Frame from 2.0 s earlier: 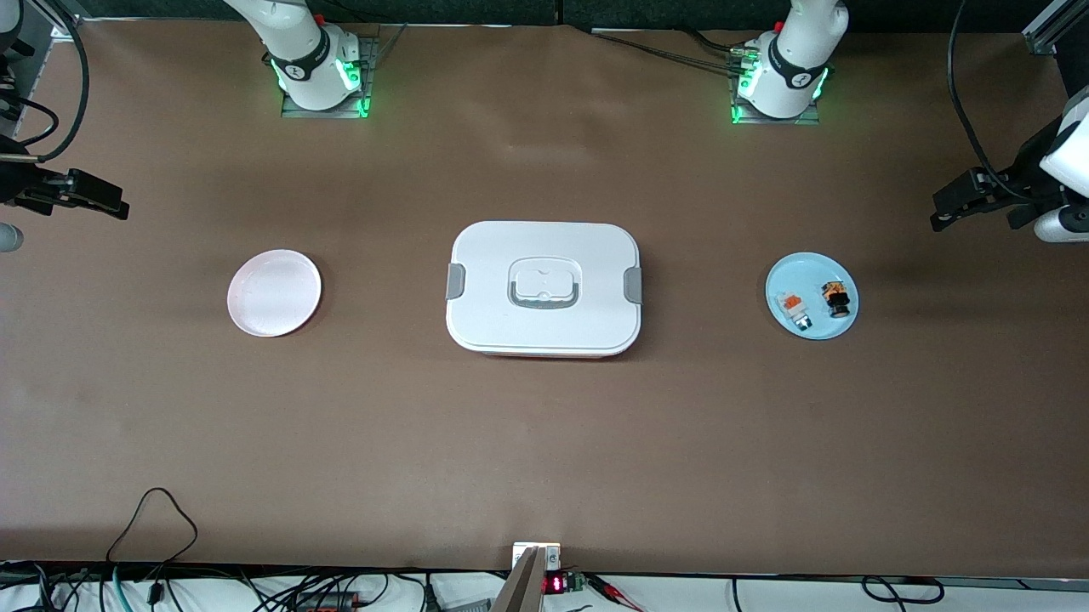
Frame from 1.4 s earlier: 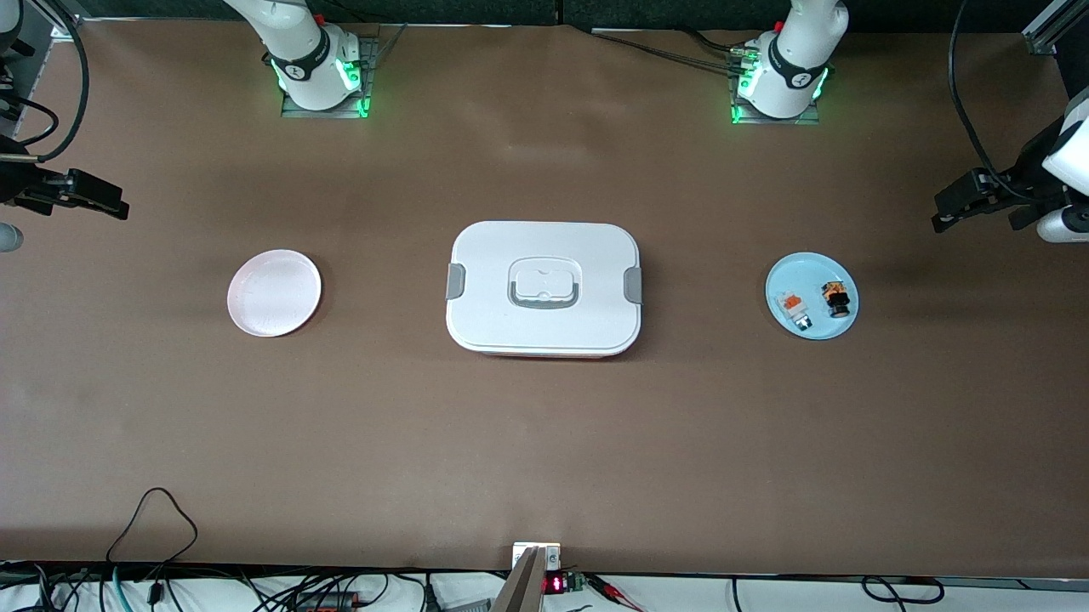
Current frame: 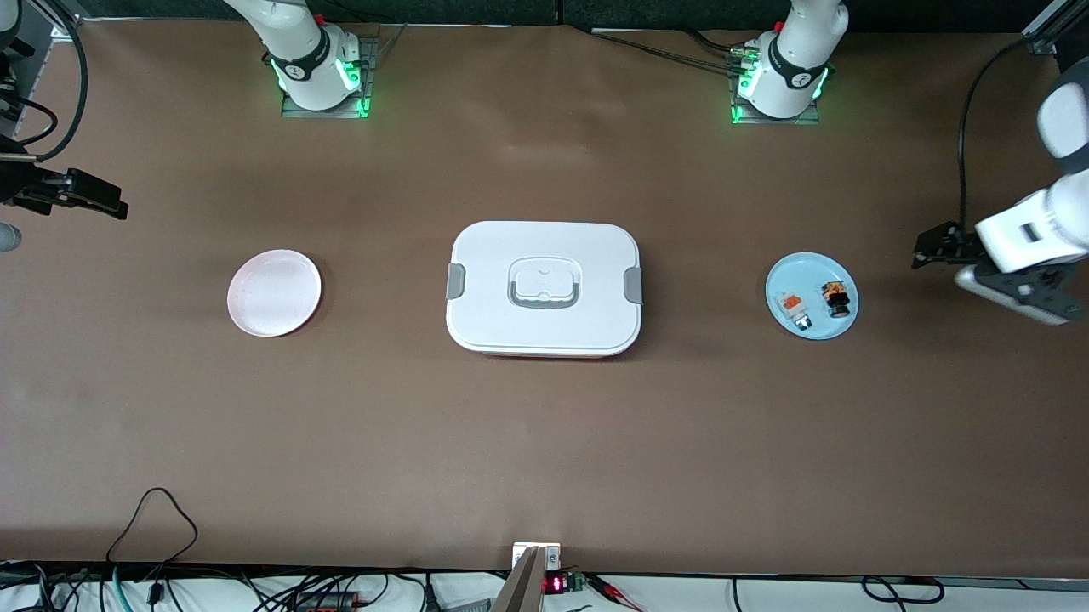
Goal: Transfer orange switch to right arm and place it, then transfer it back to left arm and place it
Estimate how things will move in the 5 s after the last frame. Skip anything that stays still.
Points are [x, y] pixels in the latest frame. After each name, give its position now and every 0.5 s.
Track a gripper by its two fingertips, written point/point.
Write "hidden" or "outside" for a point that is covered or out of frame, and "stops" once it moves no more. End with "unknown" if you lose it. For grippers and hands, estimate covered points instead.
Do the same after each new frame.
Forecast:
orange and black switch: [835, 299] [835, 299] [835, 299] [835, 299] [835, 299] hidden hidden hidden [785, 321] [740, 288] [696, 254]
robot's left gripper: [916, 264]/[974, 289] [878, 257]/[913, 297] [854, 258]/[868, 302] [840, 271]/[847, 312] [834, 279]/[842, 320] [829, 283]/[837, 323] [830, 294]/[837, 325] [838, 320]/[851, 353] [771, 319]/[789, 354] [717, 271]/[725, 315] [687, 230]/[690, 280]
robot's right gripper: [52, 208]/[122, 213] [51, 208]/[120, 213] [67, 208]/[134, 207] [105, 208]/[166, 202] [123, 206]/[181, 190] [151, 206]/[207, 186] [200, 203]/[244, 179] [248, 196]/[280, 166] [302, 199]/[320, 172] [375, 204]/[392, 180] [407, 197]/[414, 181]

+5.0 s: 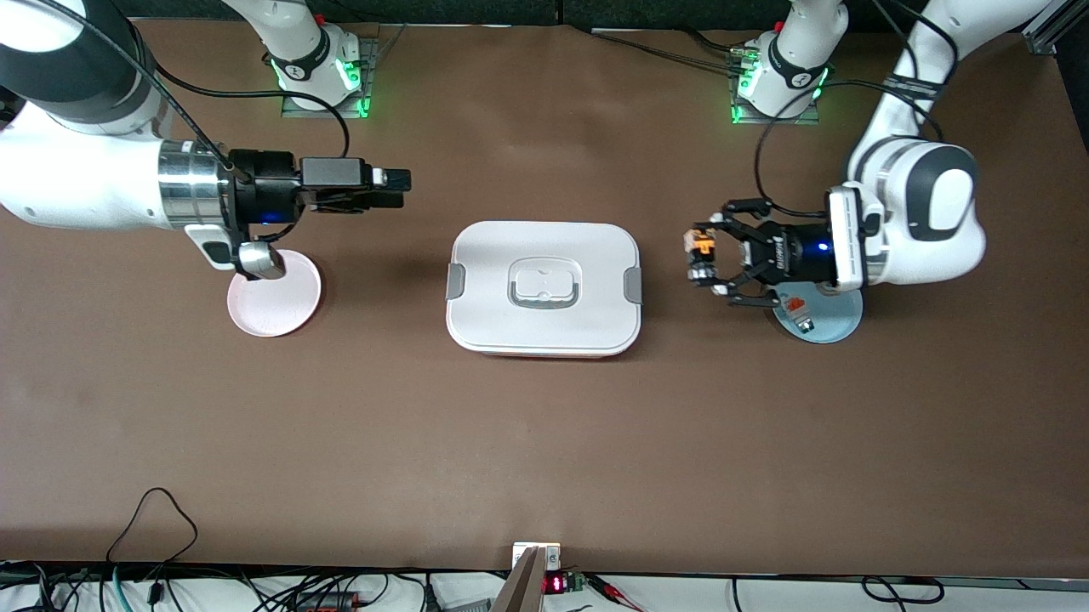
orange and black switch: [699, 257] [649, 225] [599, 193] [574, 208] [562, 216] [562, 217] [559, 215] [553, 196] stops
robot's left gripper: [691, 232]/[695, 282] [613, 177]/[612, 235] [593, 157]/[591, 218] [569, 184]/[572, 245] [551, 183]/[555, 245] [552, 183]/[555, 246] [548, 181]/[550, 244] [542, 155]/[540, 216] stops
robot's right gripper: [404, 198]/[411, 181] [459, 206]/[469, 194] [497, 199]/[507, 188] [534, 187]/[548, 176] [556, 177]/[573, 164] [545, 186]/[559, 173] [540, 196]/[553, 185] [541, 201]/[554, 193] [548, 201]/[559, 193] [554, 200]/[565, 194] [560, 199]/[567, 195]

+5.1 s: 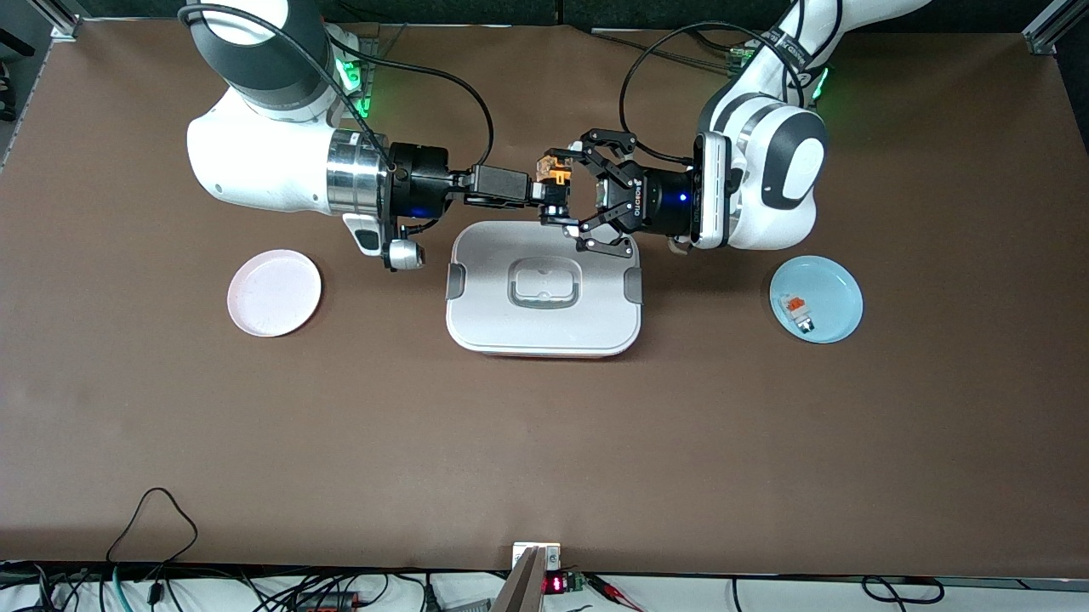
orange and black switch: [553, 189] [555, 189] [548, 189] [541, 189] [491, 206] [385, 245] [311, 263] [280, 276] [258, 288] [272, 290] [273, 293]
robot's left gripper: [546, 157]/[543, 217] [546, 155]/[544, 217] [574, 158]/[571, 240] [684, 227]/[696, 312] [757, 231]/[765, 313] [844, 243]/[873, 306] [893, 222]/[945, 262] [912, 186]/[984, 208] [934, 191]/[1011, 203] [934, 194]/[1012, 206] [929, 201]/[1003, 201]
robot's right gripper: [560, 199]/[567, 195] [560, 199]/[567, 195] [559, 201]/[566, 197] [556, 199]/[566, 191] [492, 220]/[508, 211] [378, 252]/[394, 239] [295, 269]/[308, 250] [266, 287]/[274, 267] [249, 301]/[255, 281] [271, 302]/[276, 283] [270, 306]/[274, 287]

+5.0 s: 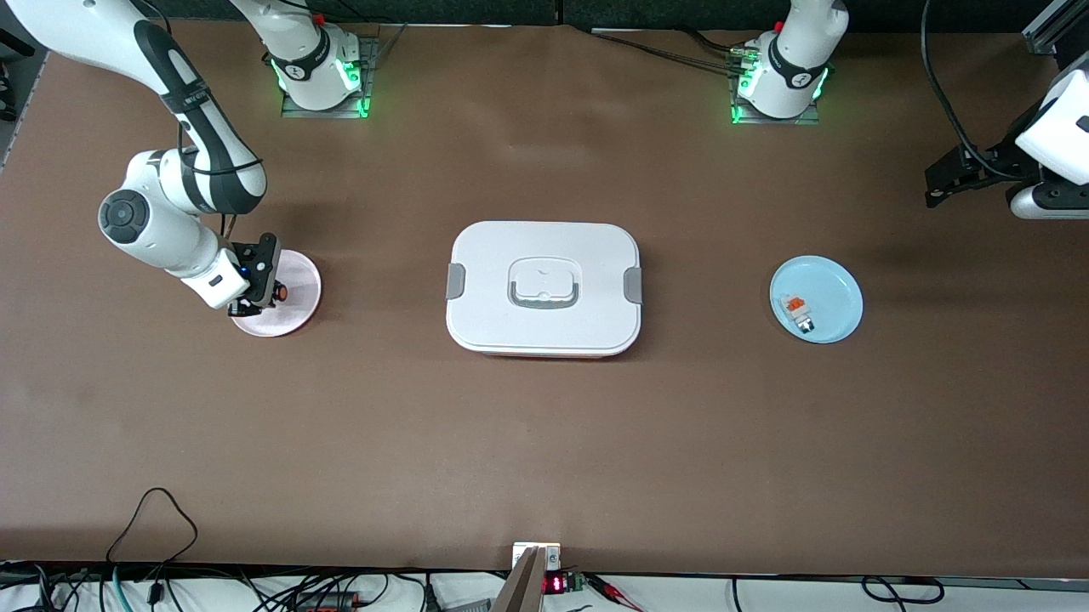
robot's right gripper: [269, 306]/[273, 287] [279, 310]/[284, 290] [273, 315]/[286, 273] [250, 312]/[274, 268] [260, 254]/[312, 225] [194, 215]/[260, 216] [51, 218]/[121, 229] stops

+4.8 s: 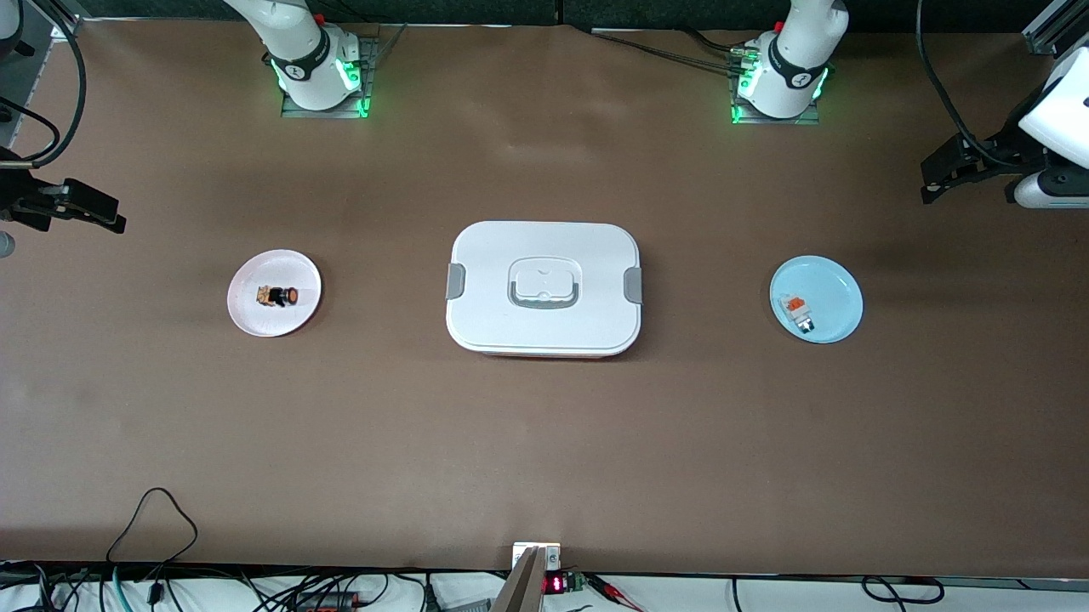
robot's left gripper: [926, 197]/[1003, 197] [926, 197]/[1003, 197] [928, 197]/[1005, 197] [934, 198]/[1011, 197] [941, 199]/[1018, 197] [941, 199]/[1018, 197] [948, 198]/[1026, 195] [945, 197]/[1023, 195] [945, 186]/[1023, 183] stops
robot's right gripper: [50, 225]/[119, 227] [53, 225]/[122, 227] [57, 226]/[126, 227] [88, 246]/[153, 245] [153, 279]/[209, 278] [223, 288]/[270, 286] [236, 295]/[281, 294] [245, 295]/[289, 294] stops

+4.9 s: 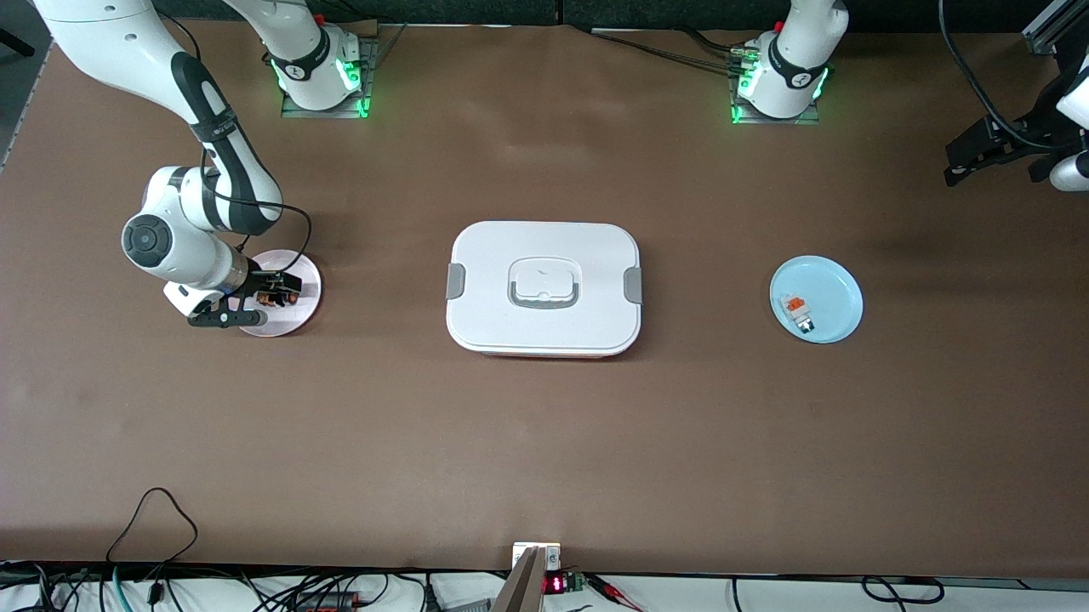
orange and black switch: [277, 296] [277, 295] [277, 294] [278, 289] [274, 280] [241, 267] [289, 263] [346, 250] [427, 202] [495, 178] [571, 179]
robot's left gripper: [949, 179]/[1027, 176] [949, 178]/[1027, 174] [959, 173]/[1038, 168] [962, 172]/[1041, 168] [962, 171]/[1042, 167] [971, 165]/[1051, 160] [974, 165]/[1055, 159] [975, 185]/[1056, 179] [959, 191]/[1021, 194] [977, 209]/[968, 222] [946, 236]/[909, 249]
robot's right gripper: [251, 293]/[293, 292] [252, 292]/[294, 291] [259, 293]/[290, 292] [257, 295]/[289, 291] [254, 284]/[287, 278] [218, 273]/[256, 261] [254, 288]/[284, 258] [343, 273]/[357, 226] [432, 226]/[435, 174] [498, 210]/[492, 161] [591, 206]/[588, 159]

